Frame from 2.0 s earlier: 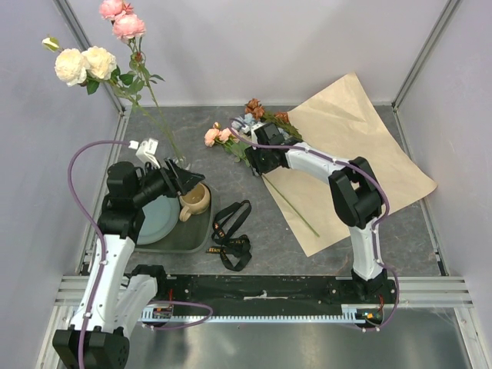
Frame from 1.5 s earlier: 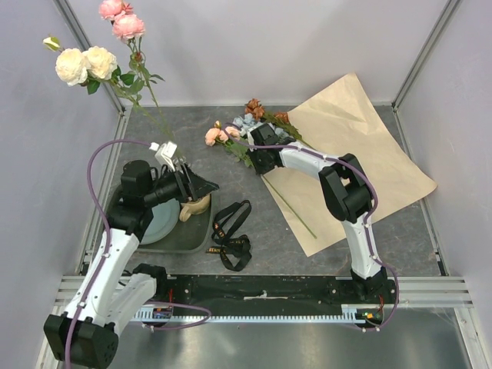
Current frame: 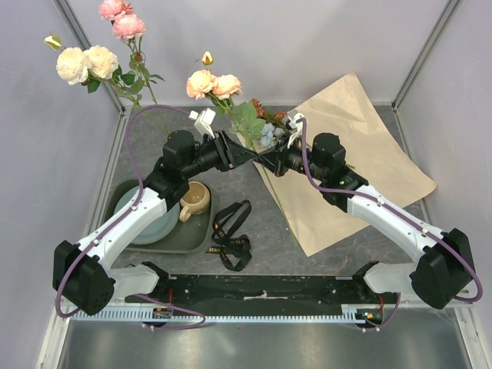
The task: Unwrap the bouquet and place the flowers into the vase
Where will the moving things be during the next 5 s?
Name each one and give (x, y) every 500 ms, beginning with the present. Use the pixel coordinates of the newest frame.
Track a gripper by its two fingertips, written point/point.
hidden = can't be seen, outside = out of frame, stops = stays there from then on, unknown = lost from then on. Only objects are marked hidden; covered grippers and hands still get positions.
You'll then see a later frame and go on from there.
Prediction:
peach rose stem: (238, 121) (238, 121) (237, 120) (216, 87) (180, 54) (157, 42) (154, 40) (153, 37) (152, 36) (154, 42) (152, 50)
robot's left gripper: (252, 154)/(256, 153) (253, 149)/(256, 148) (256, 148)/(256, 148) (236, 115)/(236, 115) (191, 71)/(191, 71) (159, 56)/(159, 56) (158, 56)/(158, 56) (157, 54)/(157, 54) (156, 50)/(156, 50) (158, 53)/(158, 53) (157, 67)/(157, 67)
robot's right gripper: (255, 157)/(255, 157) (254, 157)/(254, 156) (254, 157)/(255, 156) (265, 149)/(286, 140) (275, 142)/(297, 138) (275, 145)/(296, 141) (274, 145)/(295, 142) stops

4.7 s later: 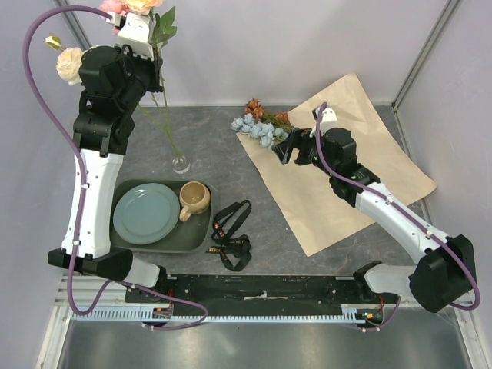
peach rose stem: (155, 44) (151, 53) (150, 68) (154, 84) (159, 89) (161, 84) (163, 83) (169, 82) (178, 81) stops
cream rose stem: (110, 87) (110, 86) (110, 87) (110, 103) (113, 122) (112, 103) (109, 85) stops
pink rose stem: (138, 65) (138, 65) (137, 66) (129, 76) (120, 88) (121, 80) (130, 69) stops
robot's left gripper: (160, 59)/(160, 59) (156, 72)/(156, 72) (160, 91)/(160, 91) (166, 110)/(166, 110) (169, 109)/(169, 109) (169, 105)/(169, 105) (169, 103)/(169, 103) (167, 110)/(170, 111) (162, 115)/(177, 117) (166, 116)/(185, 118) (194, 146)/(208, 150)
robot's right gripper: (274, 146)/(295, 144) (273, 148)/(293, 145) (272, 148)/(292, 146) (271, 149)/(292, 147) (271, 150)/(291, 149) (271, 150)/(292, 148) (272, 150)/(292, 149) (271, 151)/(292, 149) (271, 151)/(291, 150) (269, 156)/(288, 155) (283, 147)/(304, 144)

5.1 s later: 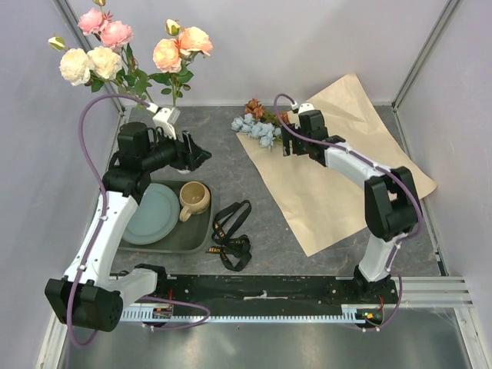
brown rose stem: (286, 128) (286, 128) (286, 128) (292, 108) (298, 87) (293, 90) (291, 108) (288, 112) (288, 111) (286, 110) (270, 109)
robot's left gripper: (196, 150)/(209, 154) (208, 166)/(218, 170) (210, 167)/(219, 170) (211, 168)/(221, 171) (211, 168)/(221, 172) (233, 171)/(239, 175) (266, 142)/(272, 144) (283, 131)/(288, 132) (287, 128)/(293, 129) (292, 128)/(292, 128) (286, 131)/(286, 131)
robot's right gripper: (286, 148)/(306, 144) (303, 137)/(314, 132) (301, 144)/(306, 141) (307, 136)/(307, 136) (318, 104)/(318, 104) (298, 129)/(298, 129) (293, 155)/(293, 155) (292, 158)/(292, 158) (292, 158)/(292, 158) (292, 158)/(292, 158) (295, 154)/(311, 146)

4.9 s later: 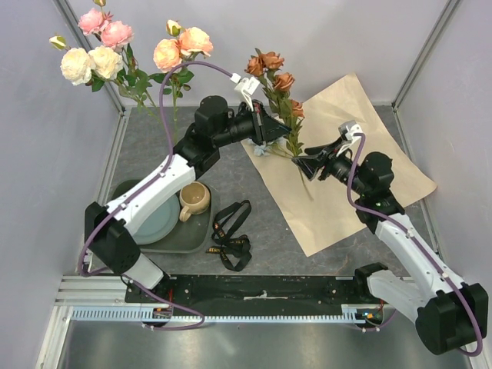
brown rose stem: (284, 110) (238, 108) (193, 106) (147, 75) (119, 55) (117, 52) (121, 54) (126, 56) (130, 62) (136, 69) (144, 84)
robot's left gripper: (291, 129)/(291, 129) (262, 143)/(262, 143) (206, 127)/(206, 127) (137, 91)/(137, 91) (140, 79)/(140, 79) (139, 70)/(139, 70) (140, 70)/(140, 70) (143, 75)/(143, 75) (150, 81)/(150, 81) (152, 86)/(152, 86) (156, 99)/(156, 99)
robot's right gripper: (294, 157)/(305, 149) (300, 150)/(322, 145) (293, 144)/(313, 139) (292, 147)/(311, 143) (292, 148)/(312, 144) (292, 148)/(313, 144) (293, 148)/(313, 144) (293, 147)/(314, 143) (293, 148)/(313, 144) (292, 148)/(313, 145) (291, 150)/(311, 148)

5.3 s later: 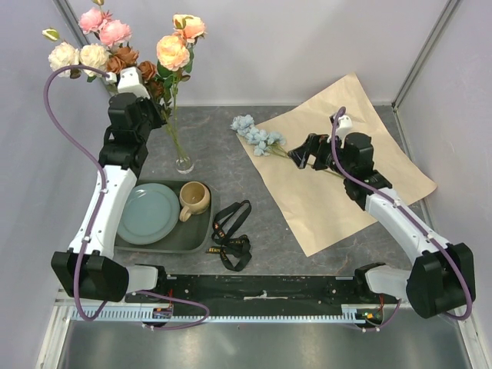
brown rose stem: (148, 91) (151, 98) (153, 99) stops
blue flower stem: (278, 147) (278, 147) (278, 147) (278, 146) (278, 145) (287, 143) (293, 109) (296, 104) (296, 101) (290, 101) (283, 100)
robot's left gripper: (159, 105)/(159, 105) (159, 112)/(161, 111) (149, 117)/(169, 111) (162, 136)/(183, 133) (197, 177)/(208, 181) (199, 183)/(209, 187) (208, 172)/(215, 174) (266, 165)/(273, 168) (288, 140)/(295, 144) (295, 137)/(297, 138) (287, 135)/(287, 135)
robot's right gripper: (289, 153)/(309, 150) (287, 157)/(306, 155) (283, 156)/(302, 155) (277, 154)/(298, 146) (295, 162)/(304, 154) (303, 158)/(303, 158) (299, 139)/(299, 139) (299, 154)/(299, 154) (292, 160)/(292, 160) (291, 164)/(291, 164) (287, 172)/(300, 158)

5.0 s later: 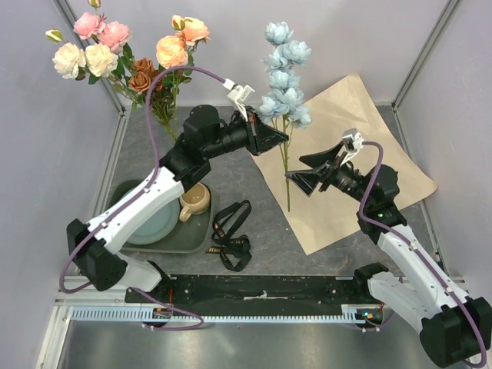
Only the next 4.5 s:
blue flower stem: (285, 101) (222, 76) (165, 66) (132, 58) (135, 57) (142, 59) (148, 60) (149, 61) (154, 63) (154, 63)
robot's left gripper: (287, 135)/(287, 135) (199, 119)/(199, 119) (151, 89)/(151, 89) (145, 74)/(145, 74) (149, 70)/(149, 70) (158, 74)/(158, 74) (160, 74)/(160, 74) (160, 74)/(160, 74) (164, 82)/(164, 82) (163, 83)/(163, 83)
robot's right gripper: (287, 172)/(299, 158) (295, 151)/(314, 142) (291, 154)/(310, 147) (291, 156)/(310, 149) (291, 157)/(310, 151) stops

